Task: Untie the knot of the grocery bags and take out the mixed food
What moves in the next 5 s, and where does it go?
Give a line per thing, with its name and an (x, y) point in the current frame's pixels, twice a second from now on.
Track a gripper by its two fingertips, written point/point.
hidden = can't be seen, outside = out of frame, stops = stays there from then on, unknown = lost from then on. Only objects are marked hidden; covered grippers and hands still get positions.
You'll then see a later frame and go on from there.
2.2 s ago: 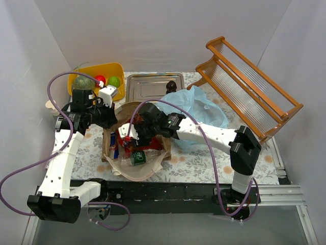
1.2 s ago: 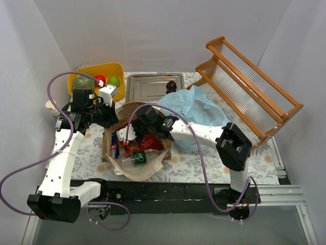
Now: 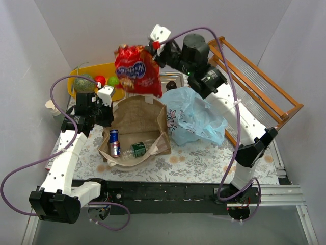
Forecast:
red snack bag: (138, 70) (150, 70) (167, 57) (202, 52) (201, 62) (200, 72) (200, 83) (202, 97) (204, 102) (209, 100) (217, 99)
robot's left gripper: (113, 118)/(114, 118) (113, 116)/(115, 117) (111, 115)/(120, 118) (108, 110)/(123, 114) (120, 80)/(135, 90) (170, 77)/(177, 85) (187, 78)/(191, 86) (197, 89)/(197, 90) (204, 106)/(205, 105) (215, 91)/(215, 90) (221, 95)/(222, 95)
robot's right gripper: (144, 48)/(144, 48) (153, 40)/(153, 40) (189, 28)/(189, 28) (215, 28)/(215, 28) (215, 36)/(215, 36) (208, 47)/(208, 47) (206, 59)/(206, 59) (209, 61)/(211, 59) (239, 31)/(263, 15) (245, 35)/(268, 19) (244, 36)/(266, 21)

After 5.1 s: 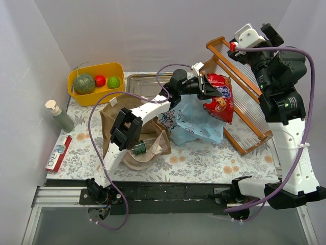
red snack bag: (220, 98) (226, 96) (232, 94) (235, 96) (235, 98) (231, 92) (227, 85) stops
light blue plastic bag: (192, 116) (192, 116) (192, 116) (191, 116) (191, 116) (190, 116) (188, 115) (183, 111) (176, 105) stops
robot's left gripper: (222, 95)/(223, 95) (232, 87)/(233, 87) (239, 87)/(239, 87) (236, 92)/(236, 92) (225, 101)/(225, 101) (226, 85)/(226, 85) (215, 89)/(218, 83) (188, 96)/(195, 89) (184, 90)/(191, 91) (182, 95)/(189, 98) (182, 83)/(190, 90)
robot's right gripper: (242, 39)/(263, 24) (242, 39)/(263, 24) (242, 43)/(260, 29) (244, 42)/(262, 27) (248, 54)/(267, 39) (243, 64)/(259, 50) (228, 76)/(242, 59) (215, 105)/(225, 90) (210, 100)/(220, 86) (220, 94)/(228, 83) (211, 93)/(223, 78)

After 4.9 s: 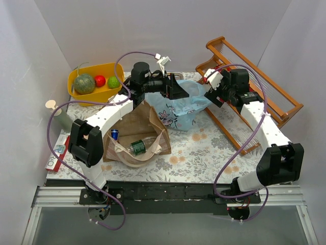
clear water bottle with green label: (139, 147) (139, 147) (139, 147) (138, 148) (139, 145) hidden hidden hidden (144, 114) (143, 101) (140, 100)
blue and silver drink can: (115, 141) (115, 141) (115, 141) (115, 141) (116, 143) (117, 142) (117, 139) (122, 138) (129, 136) (130, 133) (130, 133)
brown tote bag: (136, 130) (135, 129) (135, 129) (135, 130) (140, 144) (136, 139) (132, 134) (132, 131) (133, 126) (133, 122) (133, 120)
light blue plastic bag: (178, 105) (179, 104) (179, 104) (180, 102) (177, 97) (178, 98) (179, 99) (182, 99) (186, 99) (189, 100) (189, 100)
robot's left gripper: (182, 91)/(189, 95) (154, 72)/(167, 85) (111, 92)/(126, 103) (120, 104)/(120, 104) (118, 121)/(118, 121) (124, 123)/(124, 124) (125, 121)/(126, 122) (124, 118)/(125, 119) (123, 109)/(129, 112) (123, 92)/(129, 87) (136, 96)/(135, 88)
robot's right gripper: (214, 98)/(224, 83) (191, 87)/(202, 69) (150, 116)/(151, 99) (134, 146)/(132, 132) (152, 156)/(149, 143) (147, 156)/(141, 142) (135, 149)/(128, 135) (132, 139)/(131, 137) (142, 125)/(141, 123) (144, 115)/(144, 113) (140, 118)/(139, 117)

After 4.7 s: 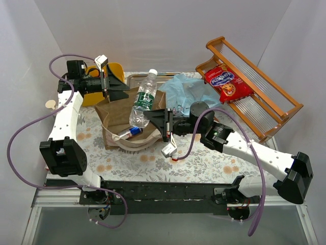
clear water bottle with green label: (144, 100) (138, 101) (134, 101) (137, 90) (140, 85) (141, 83) (153, 69) (206, 42) (228, 31) (230, 27) (223, 24)
robot's left gripper: (129, 96)/(130, 88) (140, 98)/(139, 91) (143, 96)/(143, 95) (142, 81)/(145, 84) (145, 76)/(149, 81) (145, 76)/(150, 81) (141, 69)/(153, 83) (131, 70)/(144, 82) (131, 72)/(144, 83) (131, 76)/(144, 86) (131, 77)/(144, 87)
robot's right gripper: (144, 116)/(143, 114) (138, 119)/(137, 118) (139, 118)/(136, 112) (153, 64)/(165, 46) (138, 74)/(147, 63) (138, 72)/(142, 65) (148, 63)/(153, 56) (206, 30)/(214, 25) (233, 11)/(243, 7) (231, 14)/(239, 11) (235, 13)/(235, 13)

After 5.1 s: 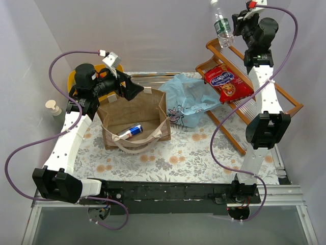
clear water bottle with green label: (222, 24) (216, 30) (216, 30) (216, 28) (208, 38) (174, 50) (161, 56) (163, 77) (167, 93) (169, 97) (170, 95)
robot's left gripper: (131, 77)/(144, 87) (131, 77)/(144, 87) (131, 78)/(144, 88) (131, 78)/(144, 88) (136, 64)/(148, 68) (159, 58)/(167, 62) (162, 55)/(166, 57) (165, 76)/(168, 82) (170, 88)/(173, 96) stops
robot's right gripper: (234, 15)/(234, 15) (225, 27)/(234, 24) (215, 28)/(232, 21) (214, 39)/(225, 34) (211, 50)/(221, 44) (175, 64)/(184, 53) (164, 73)/(172, 61) (163, 75)/(174, 56) (156, 75)/(163, 60) (157, 78)/(161, 68) (157, 78)/(160, 72)

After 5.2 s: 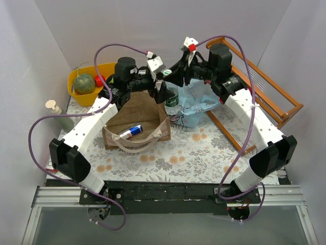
clear water bottle with green label: (171, 94) (207, 57) (229, 35) (234, 32) stops
brown tote bag: (135, 120) (135, 120) (135, 120) (135, 120) (135, 120) (135, 120) (135, 120) (134, 121) (134, 123) (135, 135) (136, 143)
robot's left gripper: (167, 78)/(175, 94) (159, 75)/(171, 92) (159, 77)/(170, 93) (159, 78)/(170, 94) (159, 81)/(170, 96) (159, 82)/(170, 98) (148, 76)/(160, 93) (130, 76)/(142, 90) (136, 100)/(137, 100) (133, 113)/(134, 113) (144, 113)/(144, 114)
robot's right gripper: (164, 77)/(166, 71) (210, 35)/(215, 30) (231, 13)/(238, 9) (236, 11)/(243, 8) (236, 12)/(243, 8) (231, 13)/(251, 6) (243, 22)/(266, 17) (181, 94)/(189, 78) (129, 146)/(125, 131) (140, 157)/(137, 144) (136, 153)/(129, 141)

